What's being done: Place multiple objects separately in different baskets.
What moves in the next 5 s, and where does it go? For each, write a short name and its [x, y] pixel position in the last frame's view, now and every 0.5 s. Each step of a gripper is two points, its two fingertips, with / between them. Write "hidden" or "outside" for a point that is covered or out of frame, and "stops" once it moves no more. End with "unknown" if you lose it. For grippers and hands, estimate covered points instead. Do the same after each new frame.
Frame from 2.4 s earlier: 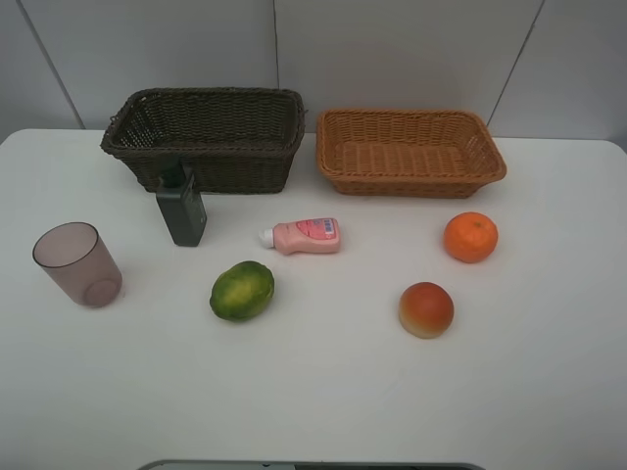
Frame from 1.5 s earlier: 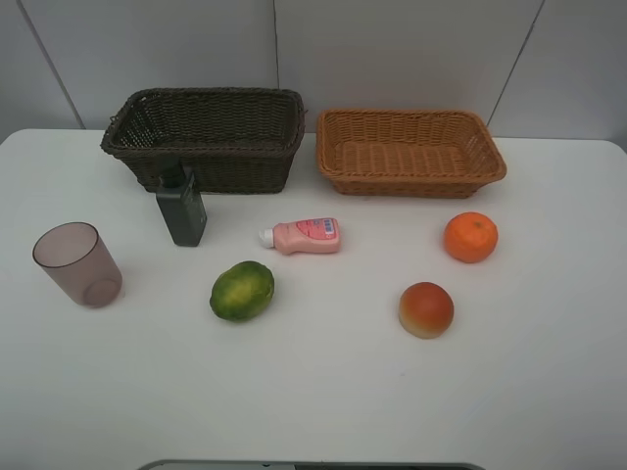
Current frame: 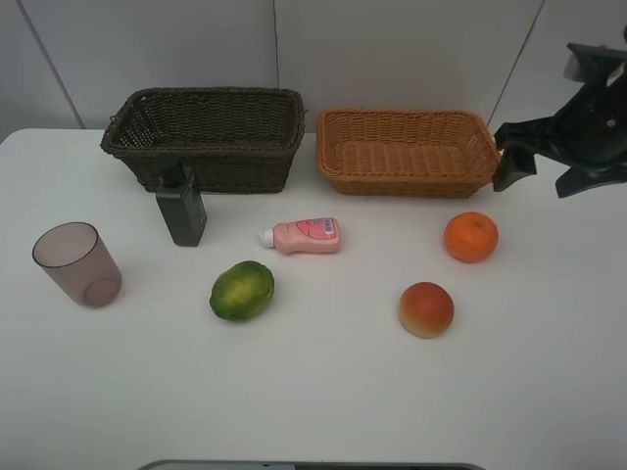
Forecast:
orange: [470, 237] [470, 237] [470, 237] [470, 237] [471, 237] [472, 238] [478, 230] [491, 211] [474, 163] [446, 142] [431, 150]
gripper: [497, 189]/[560, 196] [462, 201]/[524, 206] [450, 219]/[511, 222] [442, 232]/[502, 234] [442, 237]/[501, 238] [442, 240]/[501, 240] [447, 235]/[506, 232] [458, 218]/[521, 211] [441, 171]/[503, 162] [417, 150]/[472, 141] [405, 156]/[454, 148]

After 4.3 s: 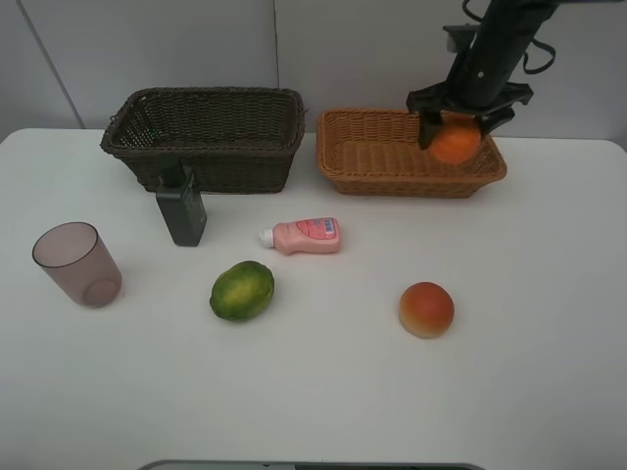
orange: [455, 139] [432, 148] [427, 152] [420, 154] stops
gripper: [423, 147]/[482, 138] [406, 155]/[455, 147] [404, 152]/[454, 145] [403, 136]/[463, 131] [397, 164]/[465, 157] [403, 253]/[465, 234] [418, 320]/[444, 282] [431, 331]/[446, 289] [428, 342]/[442, 296] [426, 349]/[440, 300] [424, 344]/[436, 297]

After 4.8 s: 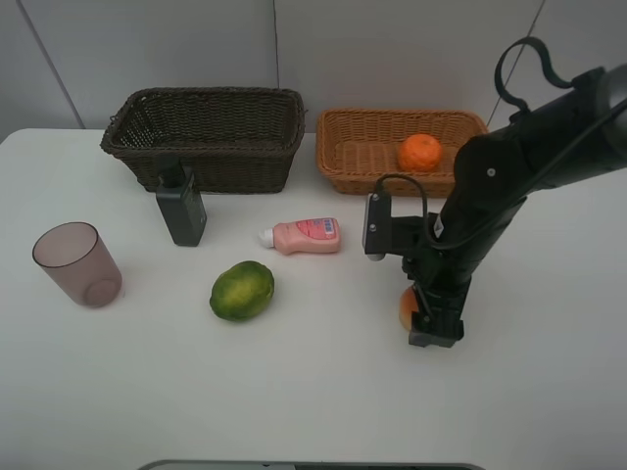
red-yellow peach: [426, 309] [426, 309] [425, 309] [425, 309] [409, 259] [393, 193] [389, 128] [367, 115] [367, 146] [360, 153] [357, 154]
gripper: [424, 346]/[437, 298] [423, 340]/[435, 297] [422, 335]/[433, 296] [421, 334]/[433, 296] [396, 277]/[423, 246] [371, 203]/[414, 182] [366, 130]/[415, 118] [346, 113]/[391, 108] [348, 145]/[389, 140] [344, 147]/[394, 143] [344, 138]/[401, 133]

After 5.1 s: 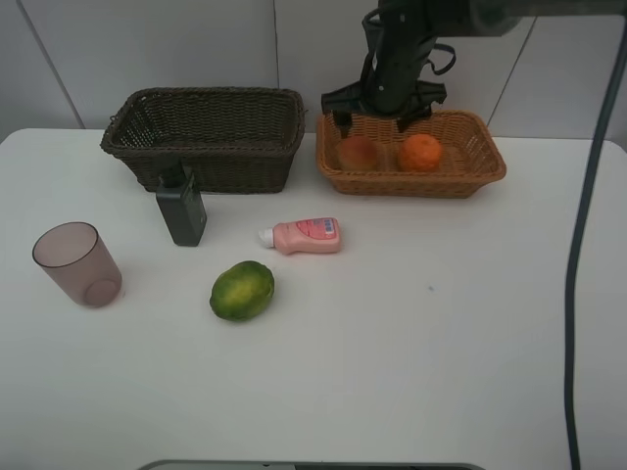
gripper: [344, 136]/[402, 131] [329, 157]/[389, 137] [288, 193]/[329, 165] [246, 229]/[270, 194] [237, 272]/[247, 233] [248, 294]/[251, 255] [246, 309]/[247, 266] [245, 317]/[246, 272] [246, 321]/[246, 276] stops

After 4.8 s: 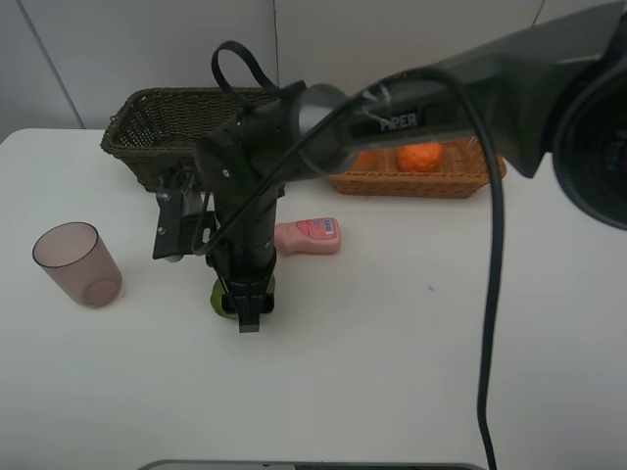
green mango: [243, 291] [243, 290] [256, 261] [269, 232] [296, 184] [342, 130] [383, 106] [398, 117] [396, 139] [392, 153] [392, 153]
gripper: [248, 318]/[246, 279] [248, 317]/[247, 278] [251, 288]/[265, 248] [254, 258]/[283, 219] [270, 203]/[315, 173] [314, 143]/[367, 126] [356, 117]/[409, 109] [371, 126]/[423, 123] [371, 144]/[423, 143] [360, 149]/[421, 145] [331, 159]/[387, 141]

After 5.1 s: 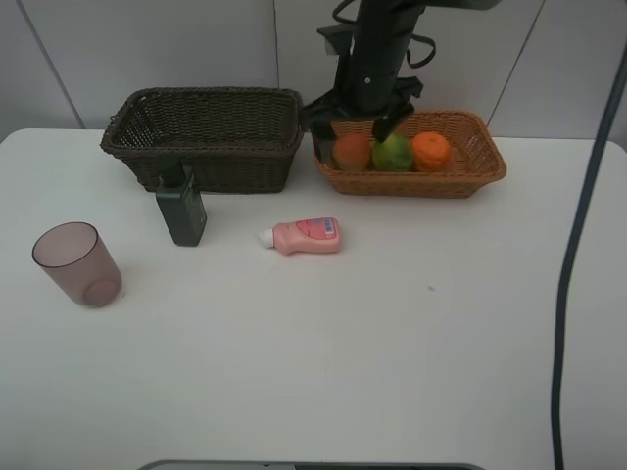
pink bottle with white cap: [303, 236] [303, 236] [303, 236] [303, 236] [303, 236] [303, 236] [303, 236] [304, 236] [305, 234] [288, 182] [258, 98]
gripper: [324, 162]/[379, 140] [308, 190]/[345, 162] [291, 218]/[311, 184] [296, 243]/[306, 205] [311, 252]/[319, 215] [311, 252]/[319, 215] [309, 263]/[317, 224] [312, 254]/[317, 226] [313, 251]/[319, 223] [289, 200]/[305, 174] [248, 118]/[280, 94]

